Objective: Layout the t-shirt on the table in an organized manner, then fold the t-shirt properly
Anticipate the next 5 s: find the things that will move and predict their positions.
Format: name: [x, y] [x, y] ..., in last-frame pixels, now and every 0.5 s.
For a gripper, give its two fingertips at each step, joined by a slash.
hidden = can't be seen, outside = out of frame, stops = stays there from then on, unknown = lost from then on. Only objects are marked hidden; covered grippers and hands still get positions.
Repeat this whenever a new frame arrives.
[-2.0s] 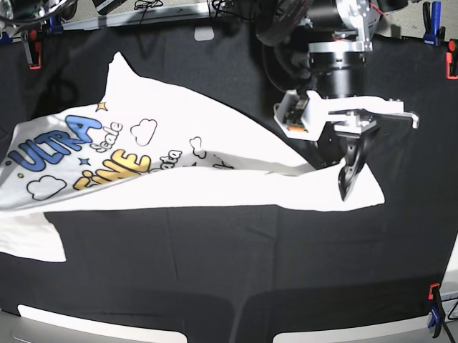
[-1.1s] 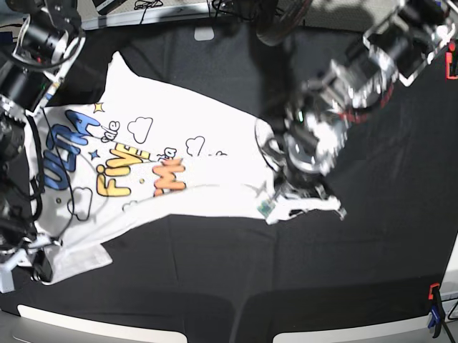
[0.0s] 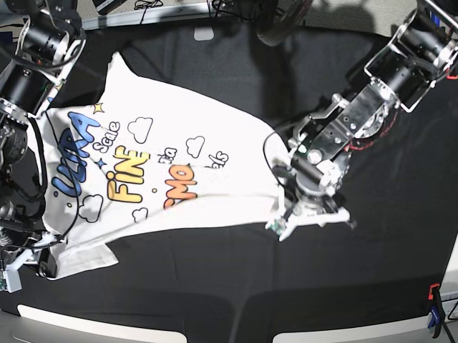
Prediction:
white printed t-shirt: [162, 168] [161, 167] [160, 167] [160, 167] [160, 166] [160, 166] [160, 166] [162, 163] [164, 148] stops
robot's left gripper: [318, 220]/[308, 212] [290, 191]/[281, 183] [287, 164]/[279, 156] [294, 155]/[294, 155] [287, 93]/[287, 93] [285, 186]/[276, 181] [311, 168]/[303, 165] [301, 148]/[300, 148] [312, 109]/[312, 109] [319, 130]/[309, 123] [336, 142]/[327, 136]

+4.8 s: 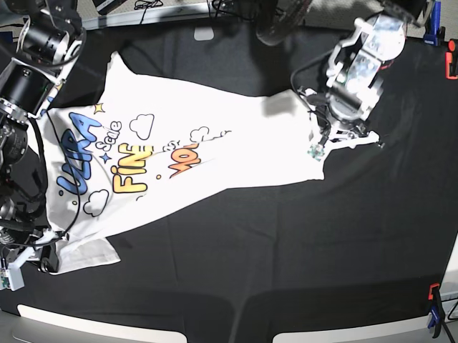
white printed t-shirt: [165, 149] [166, 151] [167, 153] [168, 156] stops
robot's left gripper: [337, 143]/[328, 137] [299, 164]/[290, 157] [312, 183]/[303, 177] [329, 212]/[320, 207] [293, 167]/[287, 158] [289, 178]/[284, 167] [281, 179]/[275, 168] [299, 192]/[294, 182] [305, 198]/[300, 187] [318, 228]/[312, 218] [266, 176]/[261, 164]

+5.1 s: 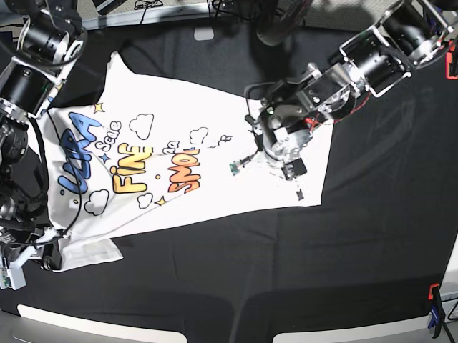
white printed t-shirt: [168, 159] [168, 159] [168, 159] [168, 159] [169, 162] [174, 166] [179, 170] [180, 170] [180, 170] [180, 174] [177, 180]
robot's left gripper: [281, 174]/[276, 162] [281, 178]/[276, 166] [286, 189]/[280, 178] [293, 189]/[290, 182] [303, 213]/[303, 213] [285, 232]/[285, 232] [295, 255]/[295, 255] [298, 228]/[298, 228] [290, 221]/[290, 221] [304, 222]/[304, 222] [318, 238]/[318, 238]
robot's right gripper: [53, 262]/[52, 262] [53, 262]/[52, 262] [53, 262]/[52, 262] [53, 262]/[52, 262] [53, 262]/[52, 262] [62, 256]/[61, 256] [70, 266]/[69, 266] [70, 258]/[70, 258] [79, 257]/[78, 256] [91, 276]/[91, 276] [84, 296]/[83, 296]

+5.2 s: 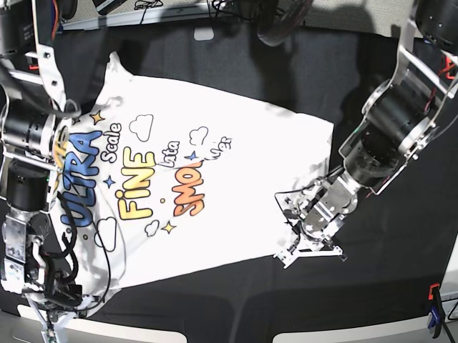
white printed t-shirt: [176, 183] [175, 184] [174, 177] [173, 174] stops
robot's left gripper: [317, 237]/[317, 237] [333, 258]/[333, 258] [349, 285]/[349, 285] [310, 295]/[310, 295] [336, 177]/[336, 177] [309, 185]/[309, 185] [312, 185]/[312, 185] [310, 181]/[302, 181] stops
robot's right gripper: [79, 305]/[78, 305] [70, 310]/[69, 309] [83, 313]/[62, 309] [90, 261]/[70, 269] [72, 180]/[50, 191] [110, 114]/[88, 123] [110, 114]/[88, 123] [111, 112]/[89, 122] [94, 57]/[72, 73] [131, 35]/[112, 51] [126, 57]/[106, 72]

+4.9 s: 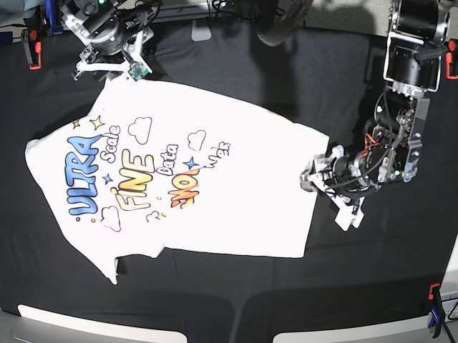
white printed t-shirt: [173, 174] [173, 174] [173, 174] [173, 174] [182, 191] [180, 200] stops
robot's right gripper: [127, 56]/[107, 71] [110, 54]/[90, 70] [122, 60]/[101, 76] [108, 70]/[107, 71] [118, 164]/[117, 165] [122, 226]/[121, 227] [128, 228]/[102, 238] [123, 146]/[103, 166] [138, 161]/[119, 181] [136, 167]/[119, 187] [116, 190]/[99, 208]

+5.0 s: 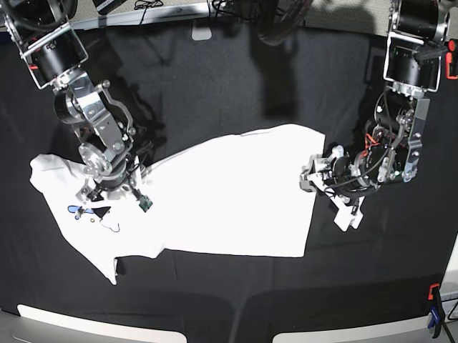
robot's left gripper: [310, 181]/[302, 181] [310, 181]/[302, 181] [310, 181]/[302, 181] [310, 181]/[302, 181] [310, 181]/[302, 181] [300, 161]/[294, 158] [319, 178]/[311, 177] [301, 181]/[289, 179] [314, 175]/[301, 176] [296, 168]/[285, 170] [303, 174]/[291, 176]
robot's right gripper: [116, 190]/[99, 208] [114, 190]/[96, 208] [111, 194]/[93, 213] [108, 187]/[93, 202] [95, 194]/[86, 204] [88, 195]/[88, 195] [91, 178]/[91, 179] stops

